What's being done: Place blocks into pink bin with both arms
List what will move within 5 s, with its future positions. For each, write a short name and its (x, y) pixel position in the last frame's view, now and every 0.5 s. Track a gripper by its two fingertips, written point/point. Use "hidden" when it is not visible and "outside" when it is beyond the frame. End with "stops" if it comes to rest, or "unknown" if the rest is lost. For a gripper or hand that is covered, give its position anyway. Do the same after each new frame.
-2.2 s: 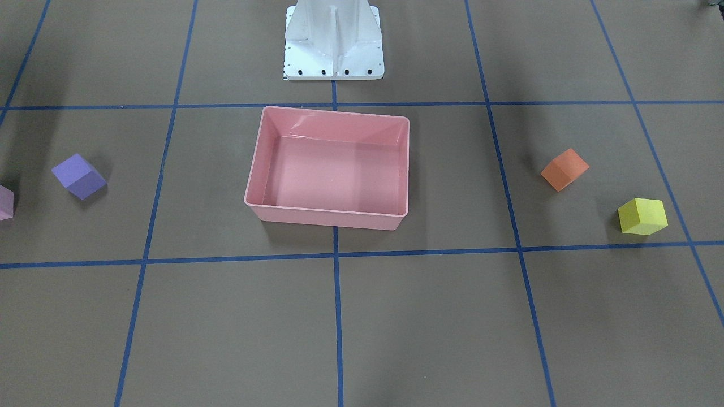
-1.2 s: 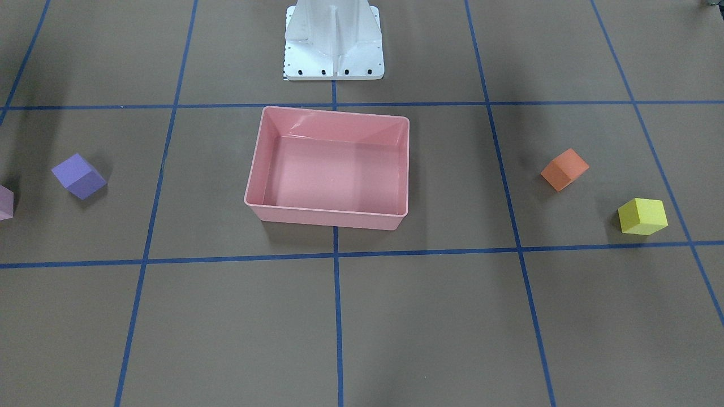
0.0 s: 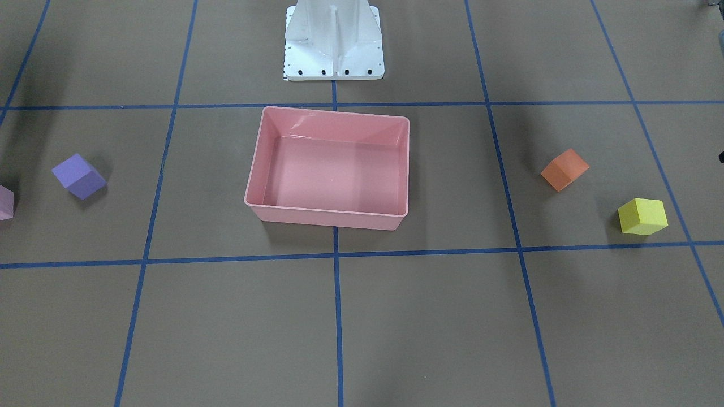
yellow block: (643, 216) (643, 216) (643, 216) (640, 218) (633, 223) (614, 225) (512, 199) (411, 172) (347, 162) (334, 173) (321, 184)
robot's left gripper: outside outside/(682, 187) (686, 218)/(645, 207) (670, 221)/(633, 212) (659, 223)/(633, 217) (633, 234)/(607, 227) (505, 211)/(480, 204) (388, 171)/(365, 161) (384, 150)/(347, 133) (481, 150)/(440, 127) (541, 162)/(499, 138)

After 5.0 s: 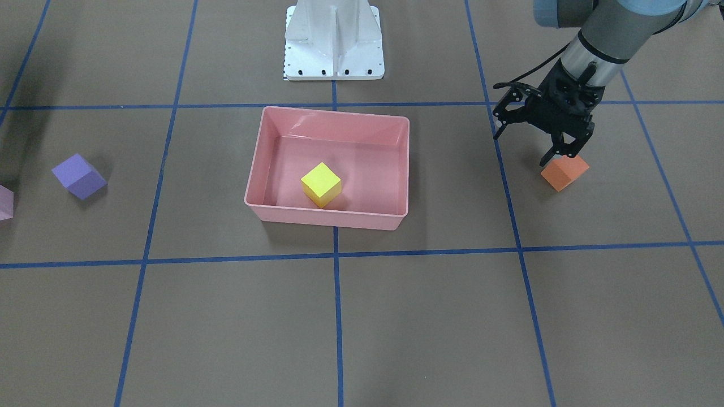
light pink block: (2, 203) (2, 203) (2, 203) (8, 205) (27, 210) (46, 216) (94, 211) (205, 186) (299, 165) stops
robot's left gripper: (541, 162)/(499, 138) (545, 162)/(503, 139) (544, 162)/(502, 138) (544, 162)/(502, 138) (544, 163)/(502, 139) (546, 166)/(504, 143) (549, 171)/(507, 149) (549, 173)/(507, 152) (547, 175)/(506, 155) (546, 185)/(505, 164) (557, 193)/(516, 171)
robot's right gripper: outside outside outside outside (3, 207)/outside (28, 221)/outside (111, 223)/(81, 226) (243, 209)/(215, 205) (313, 168)/(288, 162) (320, 131)/(284, 120) (306, 138)/(263, 127)

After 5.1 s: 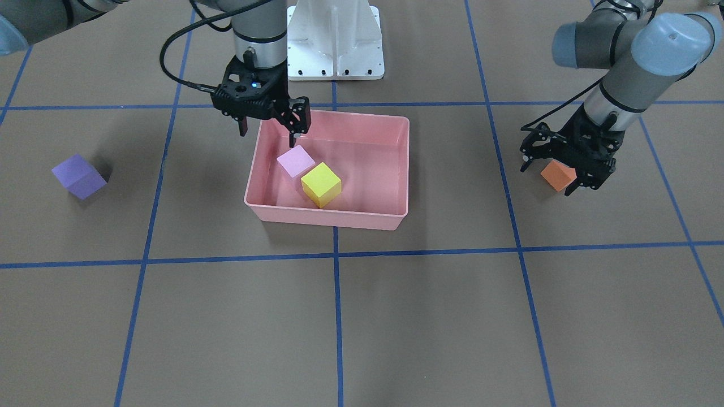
orange block: (565, 170) (565, 170) (565, 170) (565, 170) (565, 170) (563, 166) (561, 165) (561, 166) (561, 168) (543, 165) (489, 152)
robot's left gripper: (565, 192)/(525, 170) (593, 178)/(557, 155) (606, 183)/(572, 159) (600, 183)/(568, 159) (593, 182)/(563, 157) (586, 182)/(556, 158) (571, 174)/(545, 147) (573, 176)/(547, 149) (577, 179)/(550, 154) (567, 178)/(547, 162) (530, 169)/(512, 153)
robot's right gripper: (290, 145)/(245, 135) (210, 168)/(157, 162) (139, 180)/(82, 181) (126, 181)/(70, 183) (125, 182)/(69, 183) (125, 182)/(69, 184) (125, 183)/(69, 184) (125, 183)/(69, 184) (125, 183)/(69, 184) (118, 183)/(60, 184) (56, 178)/outside

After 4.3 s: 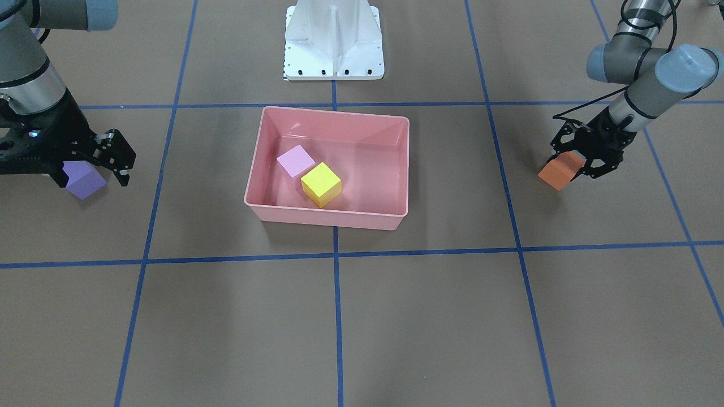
orange block: (561, 170) (507, 157) (453, 144) (400, 132) (364, 176) stops
purple block: (79, 176) (79, 176) (79, 176) (79, 176) (79, 176) (79, 176) (79, 176) (80, 177) (90, 180) (125, 176) (189, 156)
robot's left gripper: (574, 180)/(549, 159) (547, 172)/(530, 157) (485, 157)/(466, 140) (409, 139)/(390, 122) (388, 137)/(355, 109) (390, 138)/(357, 110) (390, 138)/(357, 110) (389, 138)/(357, 110) (389, 138)/(357, 110) (415, 149)/(382, 123) (503, 174)/(469, 149)
robot's right gripper: (124, 183)/(68, 184) (79, 181)/(19, 185) (37, 176)/outside (30, 160)/outside (54, 152)/(8, 168) (91, 157)/(48, 175) (89, 160)/(47, 180) (92, 166)/(53, 184) (107, 175)/(81, 187) (138, 170)/(111, 181) (190, 160)/(161, 167)

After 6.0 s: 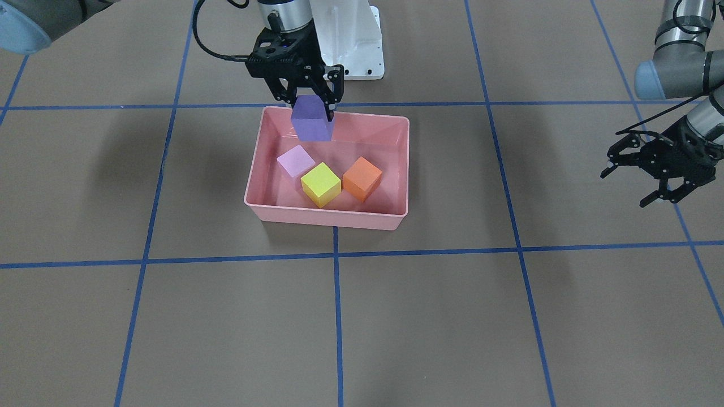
purple block: (311, 118) (332, 150) stops
robot's left gripper: (639, 203)/(603, 177) (644, 203)/(608, 176) (658, 203)/(620, 178) outside/(686, 179) outside outside outside outside outside outside outside
robot's right gripper: (326, 121)/(298, 120) (353, 112)/(312, 110) (339, 122)/(295, 120) (224, 175)/(173, 172) (80, 199)/(19, 202) outside outside outside outside outside outside

